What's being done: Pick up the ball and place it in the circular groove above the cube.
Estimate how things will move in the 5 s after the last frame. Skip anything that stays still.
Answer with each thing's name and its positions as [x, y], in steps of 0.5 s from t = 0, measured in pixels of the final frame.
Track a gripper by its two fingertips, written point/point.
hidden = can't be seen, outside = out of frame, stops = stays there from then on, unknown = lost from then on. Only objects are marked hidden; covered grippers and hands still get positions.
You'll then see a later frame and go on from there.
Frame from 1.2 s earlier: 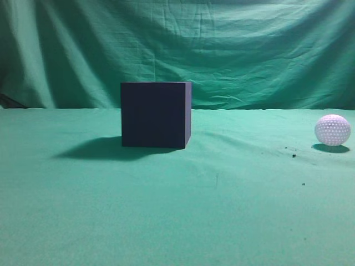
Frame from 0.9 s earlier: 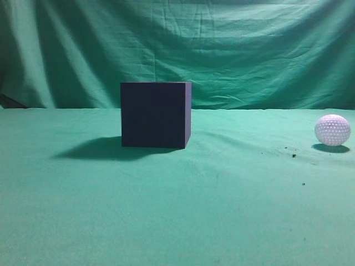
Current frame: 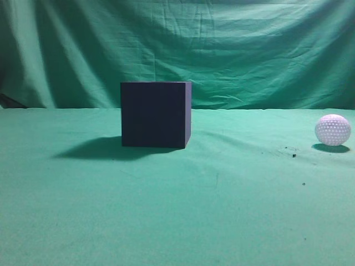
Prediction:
white dimpled ball: [333, 130] [333, 130] [333, 130] [333, 130] [333, 130] [288, 106] [230, 75] [172, 44] [161, 64] [159, 81] [159, 82]
black robot gripper: outside outside outside outside [303, 133]/[352, 129] [262, 111]/[306, 109] [208, 83]/[246, 84] [154, 55]/[186, 58] [144, 76]/[175, 78] [139, 56]/[183, 61] outside

